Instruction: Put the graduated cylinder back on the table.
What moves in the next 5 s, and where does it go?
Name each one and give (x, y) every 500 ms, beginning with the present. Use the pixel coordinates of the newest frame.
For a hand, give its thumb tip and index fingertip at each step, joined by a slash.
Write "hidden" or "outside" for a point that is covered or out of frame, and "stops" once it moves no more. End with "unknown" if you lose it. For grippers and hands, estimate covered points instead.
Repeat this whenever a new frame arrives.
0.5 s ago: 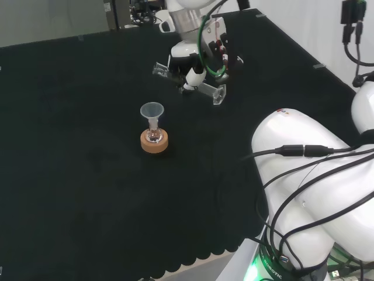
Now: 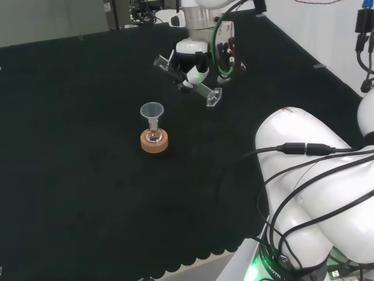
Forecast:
clear graduated cylinder: (188, 80) (186, 78) (184, 77) (183, 78) (182, 80) (180, 83) (180, 86) (180, 88) (180, 89) (182, 90) (185, 90)
robot hand: (179, 87)/(174, 74) (177, 84)/(173, 71) (176, 81)/(173, 69) (175, 82)/(172, 70) (174, 85)/(171, 73) (173, 87)/(170, 76) (172, 89)/(170, 79) (172, 91)/(170, 81) (172, 93)/(171, 82) (174, 94)/(172, 84) (176, 94)/(174, 83)

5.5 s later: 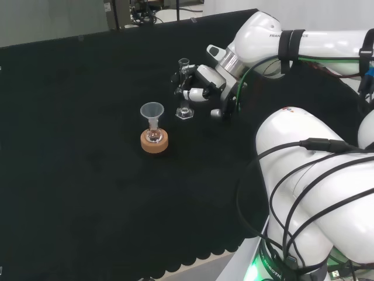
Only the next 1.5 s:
robot hand: (176, 93)/(173, 80) (175, 91)/(173, 72) (179, 83)/(179, 55) (183, 72)/(186, 37)

